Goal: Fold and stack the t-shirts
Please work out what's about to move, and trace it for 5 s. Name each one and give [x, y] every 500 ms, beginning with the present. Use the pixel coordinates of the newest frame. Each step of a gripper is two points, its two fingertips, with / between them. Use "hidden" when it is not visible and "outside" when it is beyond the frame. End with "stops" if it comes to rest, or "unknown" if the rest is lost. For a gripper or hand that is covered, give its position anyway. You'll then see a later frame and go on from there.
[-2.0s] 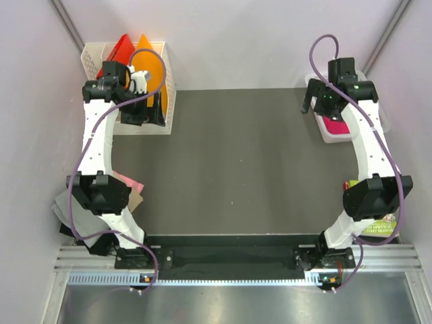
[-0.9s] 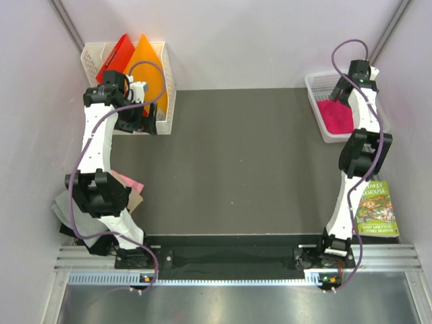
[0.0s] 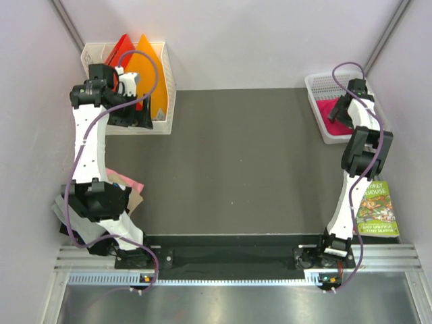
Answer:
pink-red t-shirt: [344, 117] [344, 117] [344, 117] [344, 117] [344, 117] [344, 117] [344, 117] [344, 117] [344, 116] [336, 113] [275, 90]
robot's left gripper: [129, 125]/[152, 127] [115, 138]/[141, 140] [116, 138]/[141, 140] [125, 142]/[149, 142] [126, 141]/[149, 143] [127, 142]/[150, 143] [126, 137]/[149, 139] [126, 138]/[148, 139] [126, 138]/[148, 139] [126, 140]/[148, 141] [132, 148]/[153, 148]
robot's right gripper: [335, 124]/[353, 133] [331, 121]/[346, 131] [335, 126]/[335, 126] [330, 87]/[330, 87] [333, 100]/[349, 111] [330, 115]/[348, 126] [332, 122]/[350, 131] [337, 128]/[339, 128] [339, 118]/[339, 118] [340, 111]/[340, 111] [280, 70]/[280, 70]

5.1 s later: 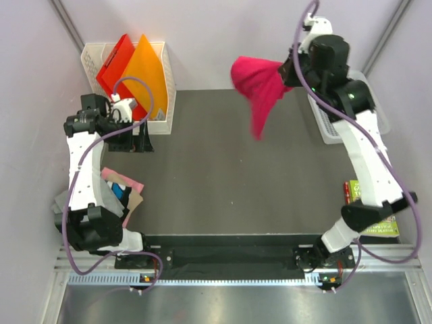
pink-red t-shirt: [262, 86] [266, 181] [267, 183] [269, 177] [269, 176] [269, 176] [268, 176] [267, 175] [264, 171] [242, 175] [213, 189]
robot's left gripper: [132, 150]/[153, 150] [133, 147]/[154, 148] [158, 152]/[175, 159] [176, 166]/[192, 178] [175, 166]/[191, 178] [169, 167]/[186, 180] [166, 167]/[184, 179] [163, 164]/[181, 177] [154, 161]/[174, 173] [136, 158]/[157, 162] [137, 153]/[159, 158]
robot's right gripper: [282, 69]/[282, 69] [273, 145]/[273, 145] [278, 133]/[281, 133] [277, 145]/[302, 142] [280, 215]/[302, 213] [274, 212]/[292, 210] [273, 213]/[287, 210] [277, 211]/[280, 211] [268, 196]/[268, 196] [220, 169]/[220, 169] [226, 149]/[226, 149]

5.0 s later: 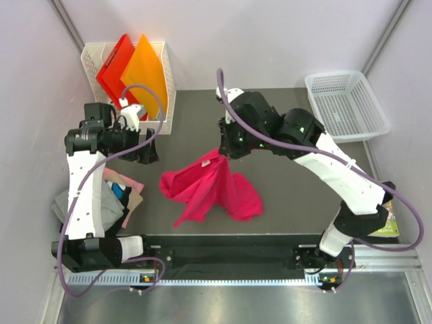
pink-red t-shirt: [211, 189] [236, 189] [241, 196] [247, 200] [248, 200] [248, 200] [248, 200] [248, 198] [247, 183] [255, 183] [271, 184]
robot's left gripper: [137, 153]/[159, 158] [146, 156]/[165, 163] [175, 169]/[192, 179] [189, 171]/[204, 181] [190, 168]/[205, 179] [188, 168]/[204, 178] [185, 169]/[201, 180] [184, 168]/[200, 179] [184, 166]/[200, 177] [189, 168]/[205, 178] [213, 194]/[223, 211]
robot's right gripper: [221, 149]/[221, 149] [258, 146]/[258, 146] [279, 192]/[279, 192] [280, 216]/[289, 215] [273, 183]/[277, 183] [261, 178]/[268, 178] [267, 180]/[274, 180] [262, 184]/[262, 184] [239, 119]/[239, 119] [269, 133]/[269, 133] [313, 132]/[313, 132]

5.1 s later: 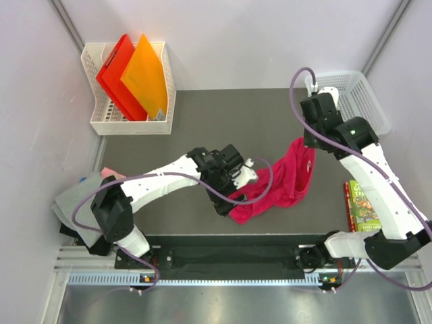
pink-red t-shirt: [275, 184] [275, 187] [275, 187] [258, 171] [241, 169] [236, 186] [240, 201] stops
robot's left gripper: [217, 196]/[227, 215] [231, 206]/[237, 226] [236, 214]/[237, 216] [215, 171]/[215, 171] [139, 137]/[139, 137] [123, 146]/[123, 146] [153, 176]/[153, 176] [150, 185]/[152, 188] [148, 198]/[153, 203] [145, 204]/[151, 211] [148, 202]/[154, 208]
robot's right gripper: [314, 137]/[314, 137] [305, 145]/[305, 145] [306, 146]/[306, 146] [308, 144]/[308, 144] [314, 138]/[314, 138] [320, 155]/[320, 155] [300, 154]/[300, 154] [297, 146]/[314, 148] [277, 197]/[291, 198] [277, 196]/[282, 196] [279, 198]/[279, 198]

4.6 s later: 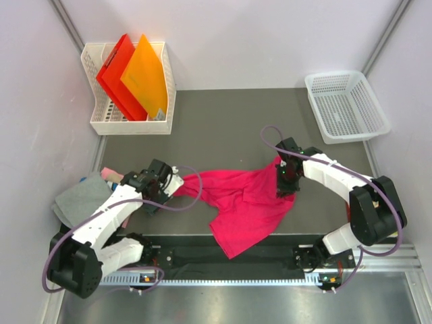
pink-red t-shirt: [240, 202] [240, 202] [238, 201] [234, 200] [229, 200] stops
robot's left gripper: [145, 205]/[151, 212] [152, 204]/[154, 205] [156, 164]/[156, 164] [148, 212]/[148, 212] [147, 180]/[160, 193] [145, 169]/[156, 177] [155, 163]/[166, 168] [158, 165]/[168, 170] [165, 168]/[165, 168] stops
robot's right gripper: [278, 196]/[280, 196] [279, 198]/[279, 198] [276, 163]/[276, 163] [281, 201]/[290, 203] [277, 197]/[286, 198] [277, 196]/[286, 197] [278, 199]/[287, 200] [278, 199]/[287, 200] [278, 202]/[286, 204] [276, 195]/[280, 195] [277, 194]/[278, 194]

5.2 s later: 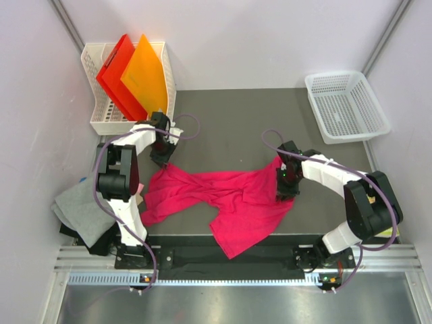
pink-red t-shirt: [227, 200] [227, 200] [226, 172] [225, 149] [214, 168] [216, 187] [212, 174] [211, 168] [213, 177] [215, 184] [216, 186]
robot's left gripper: [165, 168]/[165, 168] [163, 167]/[163, 167] [137, 104]/[137, 104] [85, 101]/[85, 101] [95, 123]/[95, 123] [139, 148]/[139, 148] [145, 124]/[145, 124] [145, 126]/[145, 126] [139, 140]/[139, 140] [134, 166]/[144, 176] [129, 137]/[147, 152]
robot's right gripper: [277, 199]/[281, 200] [280, 193]/[280, 193] [308, 104]/[308, 104] [364, 108]/[364, 108] [371, 121]/[371, 121] [298, 121]/[298, 121] [295, 113]/[295, 113] [293, 115]/[293, 115] [294, 131]/[294, 131] [288, 173]/[288, 173] [281, 171]/[291, 171]

